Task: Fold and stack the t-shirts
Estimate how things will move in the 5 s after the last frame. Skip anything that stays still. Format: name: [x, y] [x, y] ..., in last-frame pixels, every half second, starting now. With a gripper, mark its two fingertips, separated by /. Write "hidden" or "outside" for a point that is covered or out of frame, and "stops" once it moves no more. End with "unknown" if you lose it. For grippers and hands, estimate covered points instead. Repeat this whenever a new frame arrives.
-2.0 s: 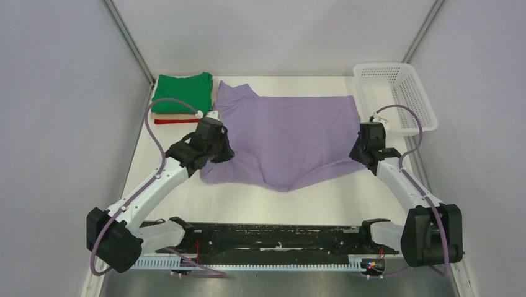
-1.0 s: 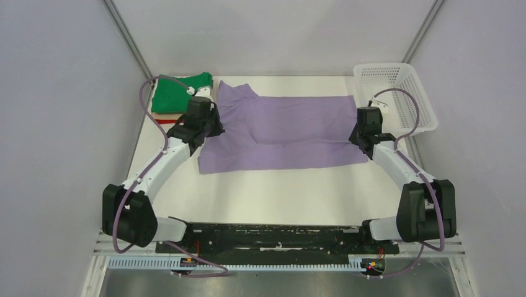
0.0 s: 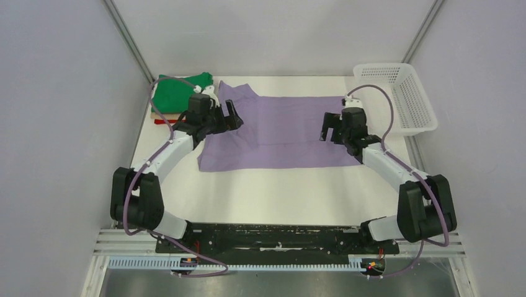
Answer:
purple t-shirt: [281, 131] [281, 134] [281, 145] [279, 158] [276, 165] [275, 170] stops
robot's left gripper: [223, 126]/[242, 122] [228, 152]/[246, 145] [223, 180]/[241, 173] [216, 192]/[234, 183] [208, 198]/[227, 187] [206, 199]/[225, 188] [203, 192]/[223, 180] [222, 121]/[245, 116] [228, 95]/[248, 99] [225, 99]/[237, 102] [225, 99]/[234, 102]
robot's right gripper: [322, 132]/[345, 135] [311, 152]/[332, 152] [316, 172]/[338, 171] [315, 187]/[337, 185] [310, 202]/[331, 196] [311, 211]/[331, 206] [313, 172]/[337, 169] [323, 147]/[347, 149] [323, 147]/[346, 148] [324, 151]/[347, 152] [328, 151]/[352, 153]

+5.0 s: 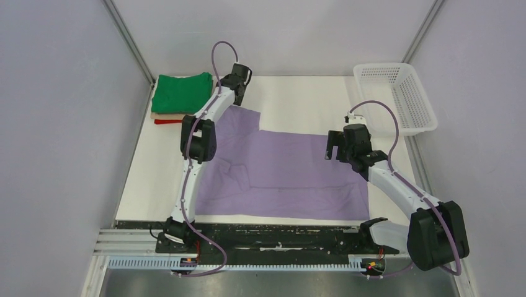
purple t-shirt: [275, 171] [275, 171] [276, 172] [276, 172] [276, 172] [276, 172] [276, 173] [277, 175] [278, 180] [278, 184] [277, 185]
robot's left gripper: [225, 100]/[234, 102] [232, 105]/[232, 105] [234, 108]/[234, 108] [239, 116]/[239, 116] [235, 124]/[235, 124] [232, 123]/[232, 123] [232, 124]/[232, 124] [226, 130]/[226, 130] [214, 142]/[214, 142] [203, 150]/[203, 150] [194, 153]/[194, 153]
robot's right gripper: [328, 151]/[352, 153] [335, 149]/[359, 152] [338, 131]/[360, 137] [339, 129]/[360, 135] [341, 132]/[360, 138] [350, 138]/[359, 142] [353, 138]/[353, 138] [352, 143]/[352, 143] [353, 149]/[353, 149] [353, 150]/[353, 150] [355, 157]/[355, 157]

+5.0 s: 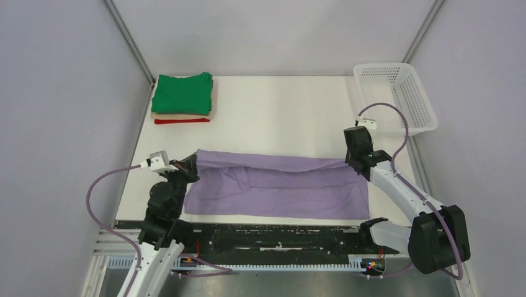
robot's left gripper: [194, 154]/[194, 154] [196, 165]/[196, 165] [189, 175]/[206, 165] [205, 170]/[221, 159] [217, 171]/[235, 163] [229, 182]/[248, 178] [246, 200]/[263, 202] [238, 183]/[258, 182] [254, 198]/[272, 201] [224, 174]/[244, 168] [222, 168]/[238, 156]
robot's right gripper: [355, 157]/[355, 158] [356, 168]/[356, 168] [344, 176]/[367, 182] [346, 168]/[370, 174] [324, 165]/[346, 167] [326, 164]/[348, 166] [328, 164]/[350, 165] [329, 163]/[352, 165] [329, 164]/[352, 165] [310, 168]/[331, 164] [297, 180]/[316, 173]

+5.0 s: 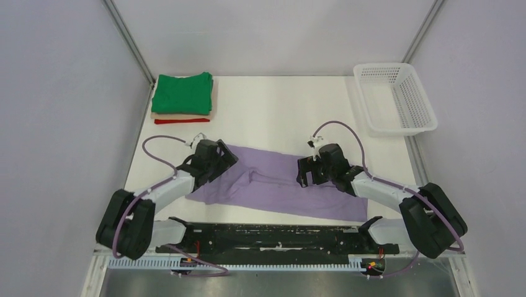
purple t-shirt: [277, 183] [286, 162] [286, 149] [284, 146] stops
robot's left gripper: [220, 171]/[237, 159] [249, 122]/[264, 109] [285, 92]/[294, 79] [291, 90]/[303, 81] [276, 118]/[297, 116] [257, 204]/[278, 206] [259, 213]/[276, 213] [268, 215]/[276, 215] [268, 215]/[268, 215] [259, 228]/[259, 228] [264, 208]/[264, 208]
robot's right gripper: [297, 180]/[316, 173] [296, 179]/[315, 172] [276, 192]/[290, 181] [284, 171]/[303, 161] [308, 187]/[330, 182] [313, 206]/[328, 200] [315, 205]/[323, 202] [318, 208]/[324, 206] [320, 212]/[325, 210] [320, 219]/[320, 219] [311, 205]/[311, 205]

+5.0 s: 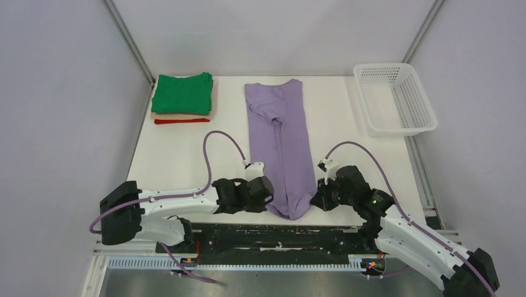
purple t-shirt: [280, 148] [279, 135] [279, 129] stops
robot's left gripper: [264, 204]/[264, 204] [261, 167]/[261, 167] [258, 141]/[258, 141] [254, 134]/[254, 134] [241, 131]/[261, 127] [236, 134]/[257, 130] [240, 138]/[255, 135] [247, 134]/[253, 132] [252, 133]/[252, 133] [254, 127]/[254, 127] [253, 126]/[253, 126]
robot's right gripper: [310, 202]/[310, 202] [304, 162]/[304, 162] [304, 138]/[304, 138] [301, 128]/[301, 128] [293, 120]/[310, 120] [297, 133]/[316, 132] [290, 124]/[303, 122] [291, 127]/[300, 125] [295, 126]/[296, 126] [298, 122]/[298, 122] [304, 122]/[304, 122]

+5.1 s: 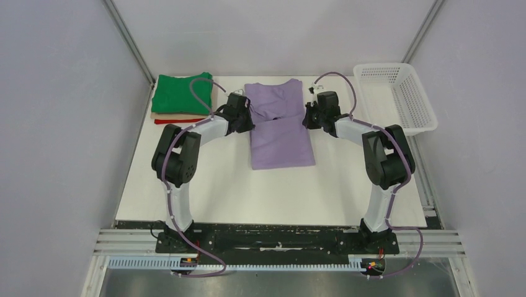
purple t-shirt: [279, 125] [279, 125] [279, 125] [279, 125] [279, 125] [279, 127] [281, 131] [276, 159] [275, 152] [275, 146] [277, 141]
robot's left gripper: [253, 127]/[253, 127] [243, 126]/[260, 122] [244, 149]/[264, 146] [243, 171]/[260, 167] [251, 170]/[257, 168] [259, 165]/[259, 165] [255, 173]/[255, 173] [247, 205]/[247, 205] [251, 196]/[251, 196] [244, 152]/[244, 152] [243, 124]/[243, 124]
robot's right gripper: [304, 122]/[305, 122] [299, 122]/[316, 121] [307, 143]/[326, 142] [308, 165]/[324, 165] [310, 167]/[321, 167] [309, 163]/[315, 163] [310, 173]/[310, 173] [309, 208]/[309, 208] [307, 192]/[307, 192] [308, 148]/[308, 148] [308, 121]/[308, 121]

